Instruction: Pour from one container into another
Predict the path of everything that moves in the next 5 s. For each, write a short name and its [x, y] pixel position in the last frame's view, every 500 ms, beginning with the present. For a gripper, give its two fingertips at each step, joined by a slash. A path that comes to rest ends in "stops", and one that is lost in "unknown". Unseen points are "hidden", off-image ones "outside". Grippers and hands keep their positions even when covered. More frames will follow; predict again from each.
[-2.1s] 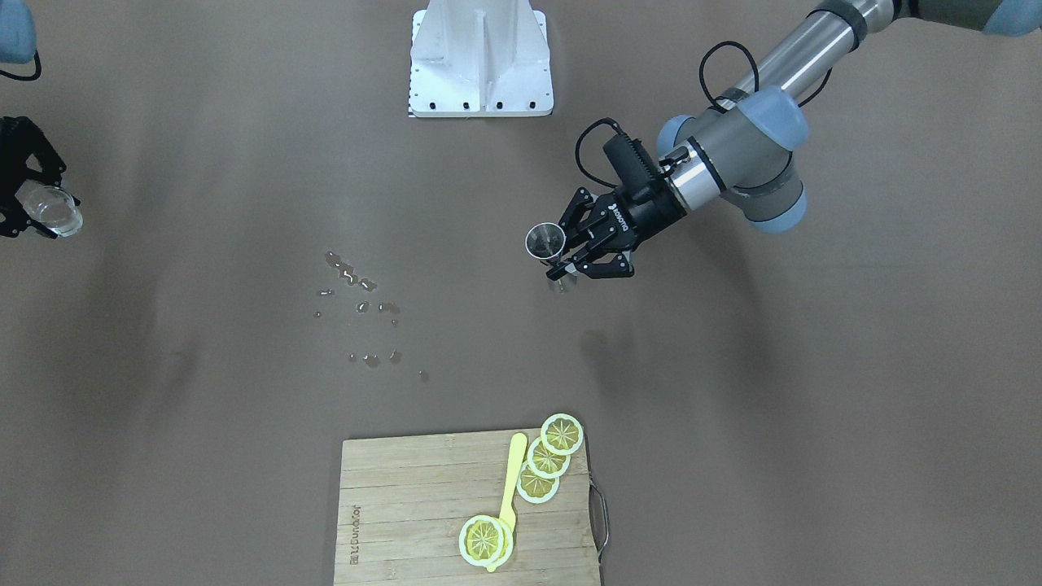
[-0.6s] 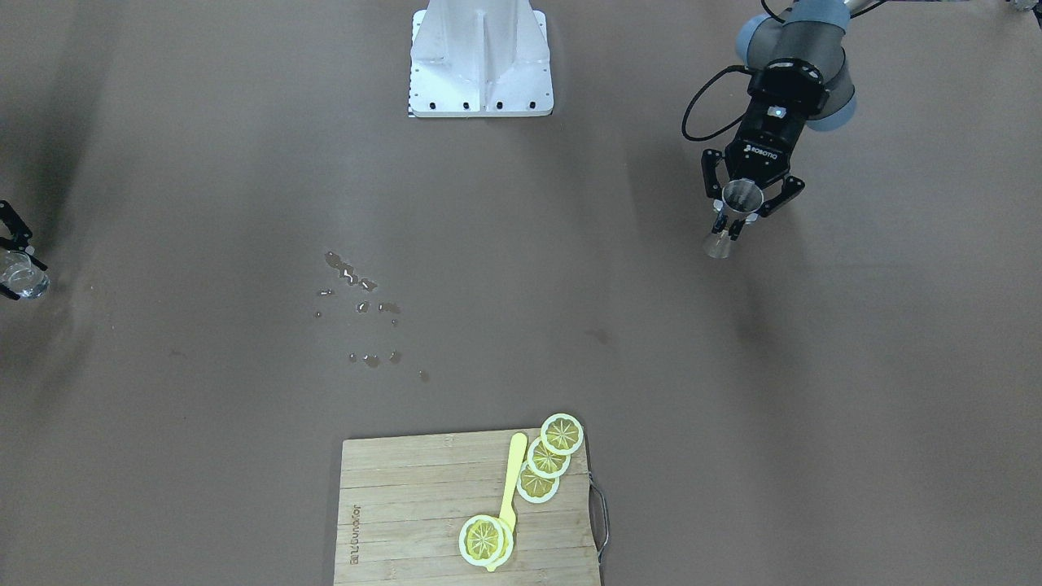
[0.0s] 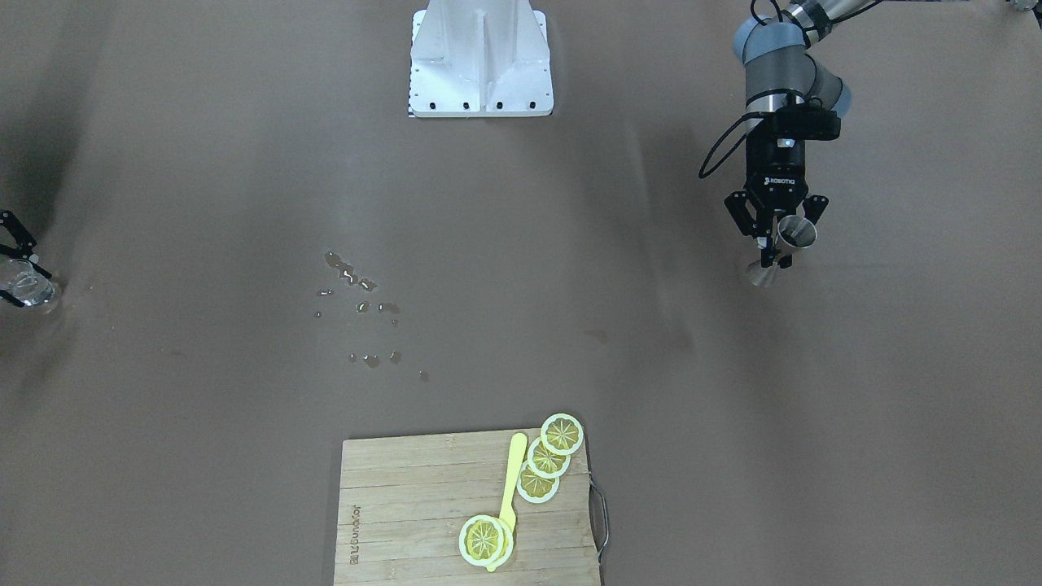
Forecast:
steel jigger: [781, 249] [807, 283] [833, 317] [851, 334] [851, 334] [834, 329] [818, 325] [807, 322] stops
robot's left gripper: [784, 268]/[769, 268] [819, 294]/[804, 296] [845, 339]/[832, 344] [862, 349]/[851, 356] [861, 347]/[851, 354] [840, 343]/[830, 350] [816, 335]/[807, 341] [813, 333]/[803, 339] [813, 332]/[802, 339] [819, 324]/[790, 341] [826, 311]/[782, 337]
robot's right gripper: [48, 279]/[25, 303] [56, 279]/[34, 304] [62, 280]/[40, 304] [63, 280]/[41, 304] [61, 282]/[38, 306] [57, 287]/[32, 311] [59, 274]/[16, 314] [61, 264]/[13, 308] [52, 248]/[7, 292] [24, 235]/outside [9, 215]/outside

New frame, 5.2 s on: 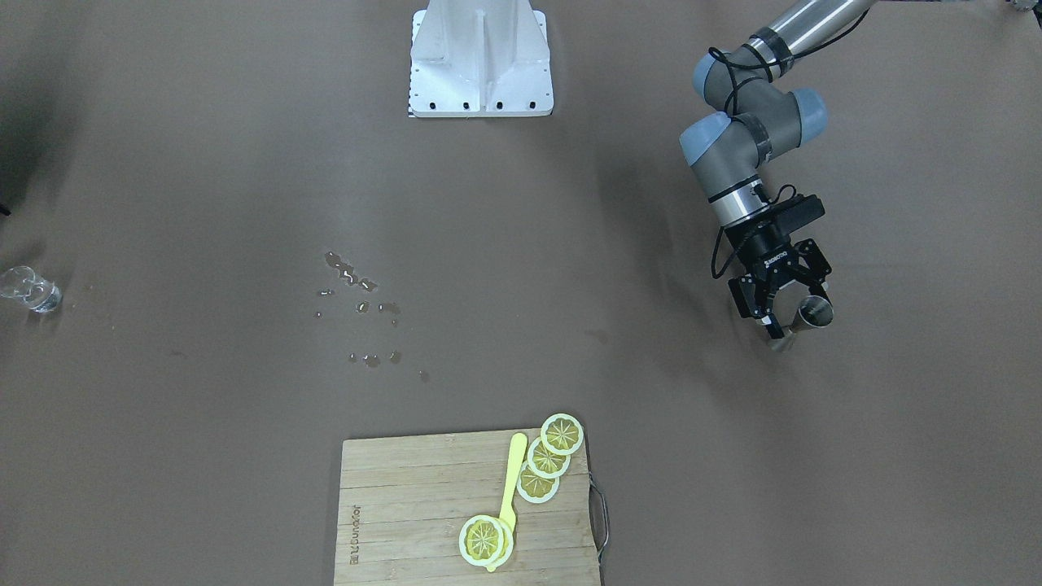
robot's left gripper: [835, 302]/[790, 329] [842, 289]/[793, 315] [858, 270]/[801, 295] [841, 255]/[775, 274] [790, 250]/[722, 249] [763, 250]/[703, 229] [804, 260]/[744, 228] [895, 303]/[829, 264] [1033, 291]/[956, 263] outside/[1015, 238] outside
robot's right gripper: [6, 210]/outside outside outside outside outside outside stops

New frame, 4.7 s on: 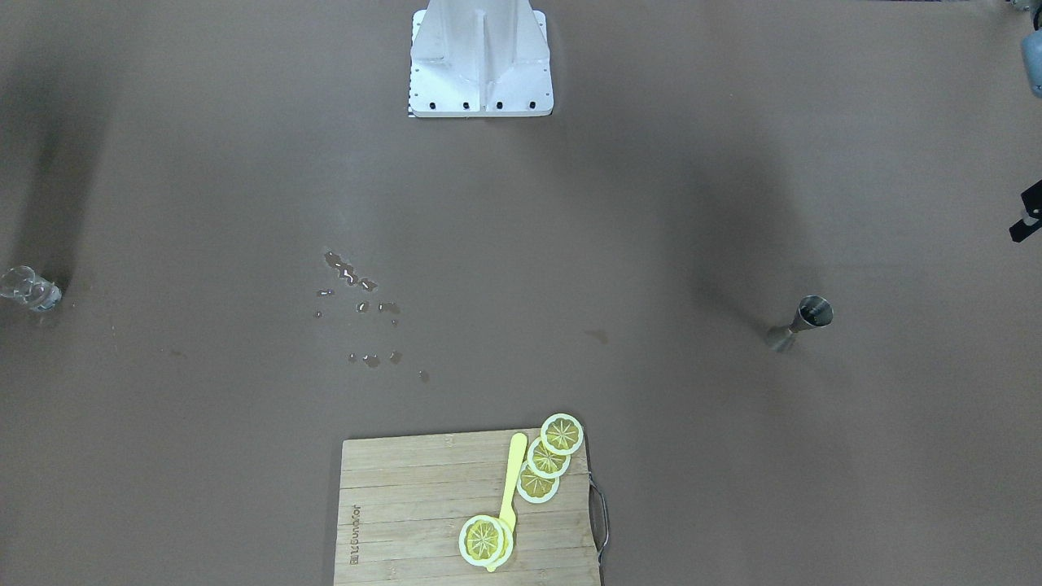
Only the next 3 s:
robot's left gripper: outside/[1022, 231] outside outside stops

